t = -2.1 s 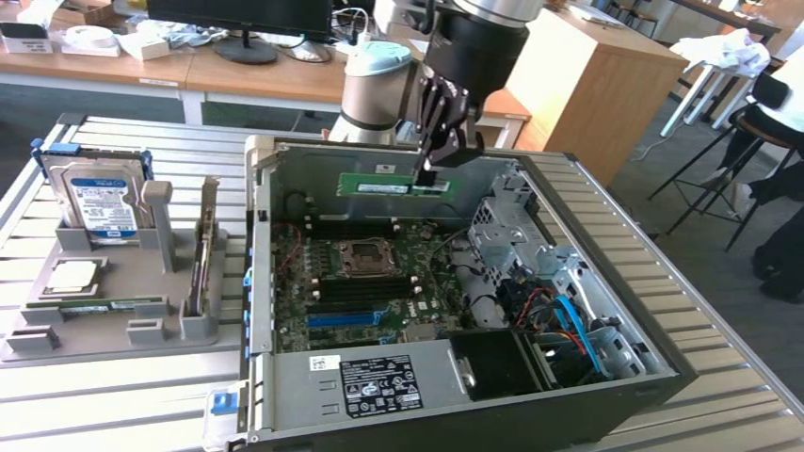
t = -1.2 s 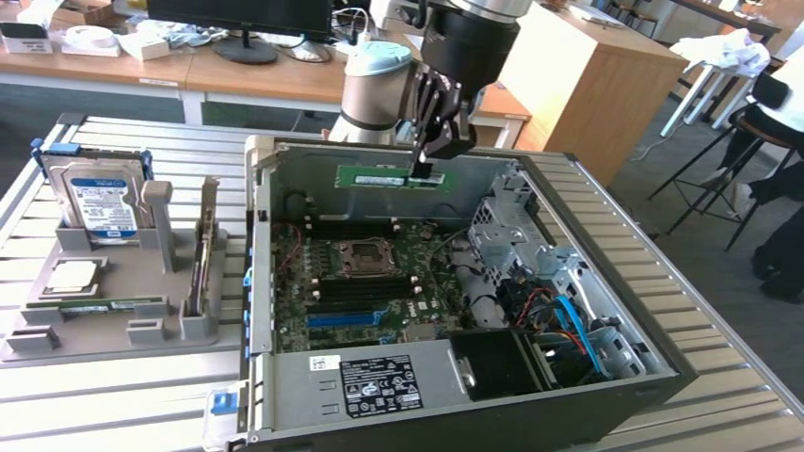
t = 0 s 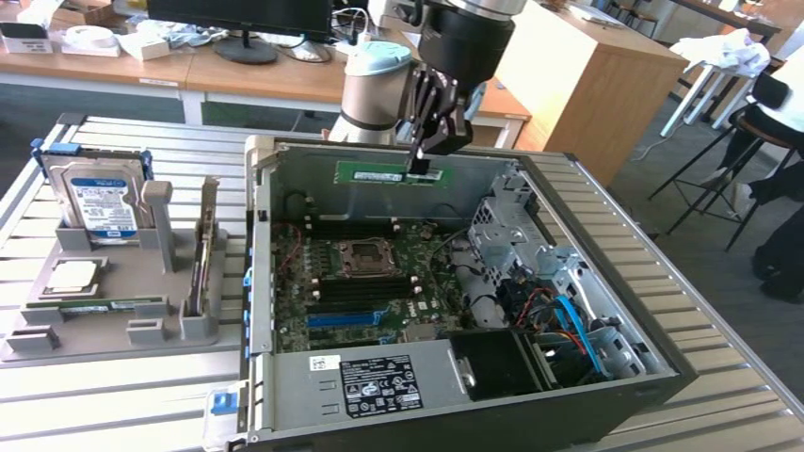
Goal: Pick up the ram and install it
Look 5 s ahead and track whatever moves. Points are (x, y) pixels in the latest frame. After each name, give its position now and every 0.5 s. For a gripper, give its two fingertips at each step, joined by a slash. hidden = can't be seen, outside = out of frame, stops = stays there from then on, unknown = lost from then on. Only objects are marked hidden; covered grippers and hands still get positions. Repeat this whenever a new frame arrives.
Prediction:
green RAM stick: (391, 175) (389, 180) (387, 186) (386, 192) (385, 198) (384, 205) (383, 211) (382, 215) (381, 219) stops
gripper: (414, 170)/(415, 171) (413, 176)/(413, 177) (411, 182)/(411, 183) (409, 188)/(409, 189) (407, 194)/(407, 195) (405, 200)/(406, 201) (404, 206)/(404, 207) (403, 210)/(403, 211) (402, 214)/(402, 215) (401, 217)/(401, 218) (400, 220)/(400, 221)

